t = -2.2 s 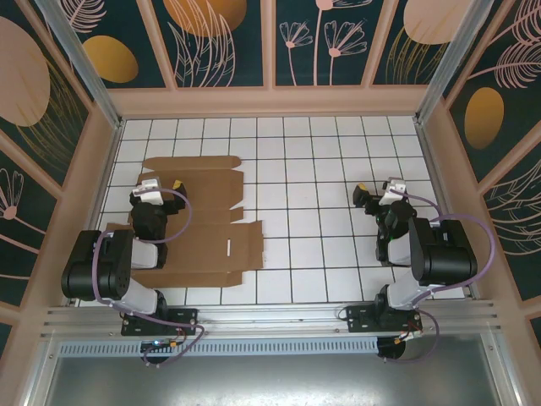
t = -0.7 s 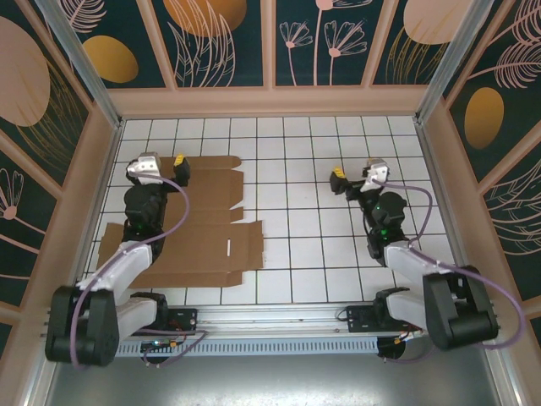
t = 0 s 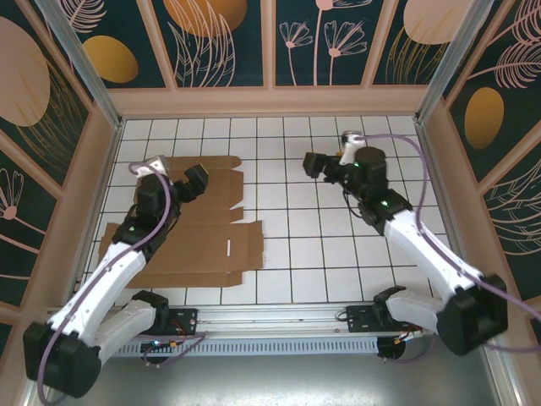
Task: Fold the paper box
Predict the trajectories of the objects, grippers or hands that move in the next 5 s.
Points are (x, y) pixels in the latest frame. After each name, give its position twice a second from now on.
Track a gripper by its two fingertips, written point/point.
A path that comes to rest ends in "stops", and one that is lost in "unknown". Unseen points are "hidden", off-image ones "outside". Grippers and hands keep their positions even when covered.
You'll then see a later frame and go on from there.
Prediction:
brown cardboard box blank: (186, 225) (186, 225) (186, 225) (190, 222) (223, 204) (247, 190) (251, 188) (251, 187) (255, 181) (266, 178) (271, 186)
robot's left gripper: (173, 181)/(199, 168) (211, 204)/(211, 204) (207, 220)/(207, 220) (210, 223)/(210, 223) (216, 205)/(218, 203) (218, 210)/(225, 203) (215, 206)/(216, 205) (230, 191)/(231, 191) (232, 176)/(233, 176) (253, 155)/(253, 155) (259, 160)/(259, 160)
robot's right gripper: (308, 155)/(335, 155) (275, 197)/(294, 199) (258, 228)/(267, 229) (257, 242)/(259, 242) (283, 225)/(283, 226) (304, 228)/(304, 228) (316, 193)/(323, 195) (290, 170)/(290, 170) (300, 175)/(300, 175) (276, 207)/(276, 207) (295, 184)/(296, 184)

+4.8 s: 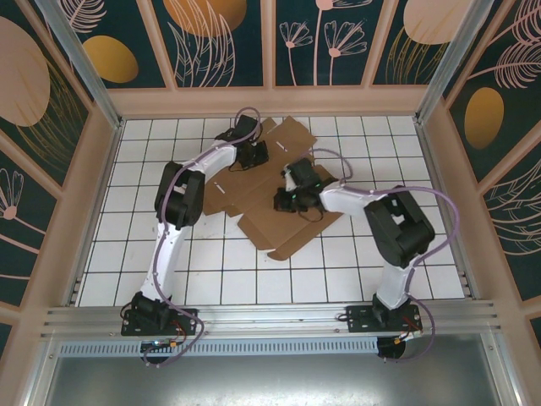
robot's left gripper: (263, 159)/(263, 159) (253, 180)/(253, 180) (252, 166)/(252, 166) (268, 172)/(268, 172) (253, 174)/(253, 174) (236, 185)/(236, 185) (238, 168)/(239, 168) (237, 168)/(237, 168) (236, 173)/(238, 172) (228, 179)/(228, 179) (227, 178)/(227, 178)
robot's right gripper: (275, 205)/(276, 205) (303, 181)/(303, 181) (298, 201)/(298, 201) (258, 215)/(264, 216) (310, 137)/(326, 142) (317, 160)/(332, 166) (314, 172)/(322, 178) (315, 175)/(322, 182) (320, 177)/(334, 185) (312, 181)/(324, 188) (306, 186)/(313, 193)

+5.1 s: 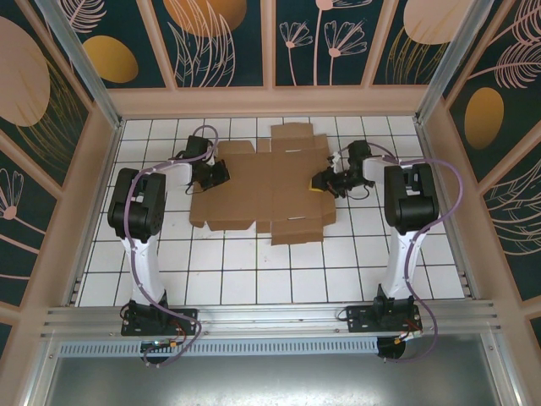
brown cardboard box blank: (267, 185) (282, 167) (289, 159) (283, 169) (266, 196) (256, 213) (258, 217) (259, 216) (260, 213) (260, 205) (255, 207)
robot's left gripper: (227, 178)/(227, 178) (247, 184)/(247, 184) (241, 178)/(241, 178) (240, 167)/(240, 167) (231, 206)/(231, 206) (231, 215)/(231, 215) (224, 210)/(225, 210) (203, 225)/(203, 224) (207, 218)/(207, 218) (214, 218)/(215, 218) (226, 212)/(226, 212)
robot's right gripper: (308, 188)/(314, 192) (326, 176)/(327, 176) (333, 154)/(334, 153) (318, 167)/(319, 166) (311, 183)/(314, 182) (303, 187)/(315, 187) (312, 189)/(326, 192) (308, 190)/(323, 195) (299, 193)/(307, 197) (301, 172)/(302, 172) (257, 173)/(259, 172)

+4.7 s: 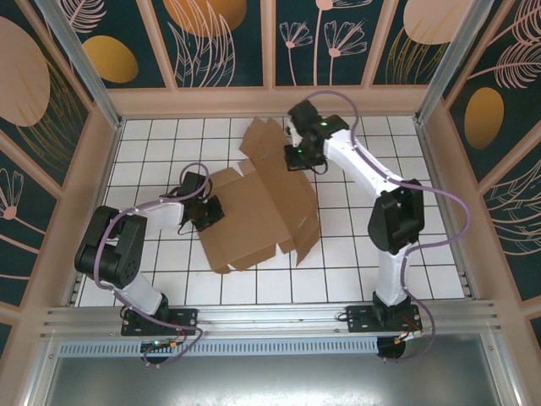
brown cardboard box blank: (260, 201) (251, 211) (241, 220) (243, 214) (245, 207) (248, 203) (249, 201) (250, 202) (254, 199) (257, 197) (254, 200)
robot's left gripper: (221, 216)/(221, 216) (227, 212)/(227, 212) (226, 213)/(226, 213) (224, 211)/(224, 211) (223, 210)/(223, 210) (223, 192)/(224, 191) (227, 178)/(229, 175) (227, 190)/(227, 190) (231, 198)/(231, 198) (249, 203)/(249, 203) (263, 207)/(263, 207)
robot's right gripper: (293, 167)/(294, 166) (243, 184)/(247, 183) (239, 185)/(243, 183) (293, 164)/(295, 162) (287, 175)/(288, 172) (281, 155)/(283, 153) (276, 162)/(282, 152) (280, 150)/(282, 149) (292, 198)/(292, 198) (292, 164)/(292, 164) (285, 169)/(285, 169)

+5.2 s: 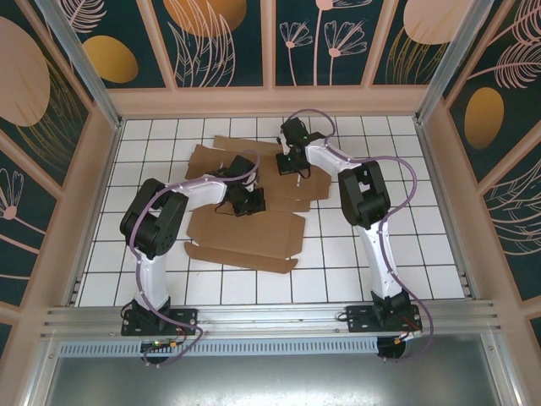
brown cardboard box blank: (252, 201) (264, 211) (263, 211) (263, 211) (263, 211) (264, 211) (265, 210) (265, 210) (261, 210) (256, 211) (254, 211)
robot's left gripper: (263, 210)/(263, 210) (276, 214)/(276, 214) (270, 149)/(270, 149) (259, 172)/(259, 172) stops
robot's right gripper: (284, 170)/(285, 170) (286, 172)/(286, 172) (303, 135)/(319, 137) (302, 144)/(321, 147) (301, 153)/(312, 155) (294, 156)/(300, 156) (287, 157)/(299, 154) (290, 154)/(300, 153) (282, 142)/(291, 143) (280, 148)/(289, 149) (332, 153)/(348, 162)

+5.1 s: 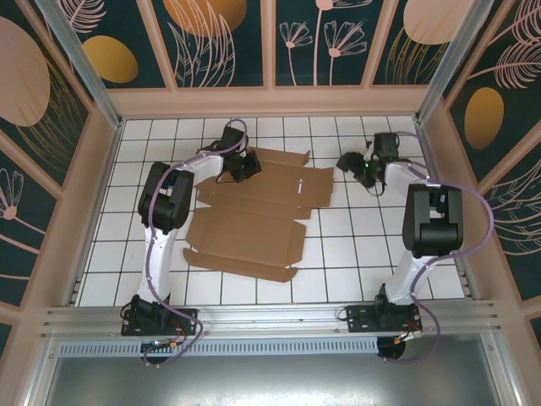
brown cardboard box blank: (254, 211) (254, 211) (259, 212) (265, 212) (267, 213) (266, 213) (267, 212) (268, 210) (267, 210) (264, 211) (260, 212)
robot's right gripper: (339, 165)/(353, 175) (316, 185)/(319, 188) (321, 168)/(323, 168) (308, 162)/(311, 162) (288, 168)/(299, 167) (277, 176)/(292, 176) (287, 171)/(302, 172) (314, 173)/(332, 176) (312, 194)/(329, 198) (300, 199)/(312, 202) (287, 201)/(299, 203)

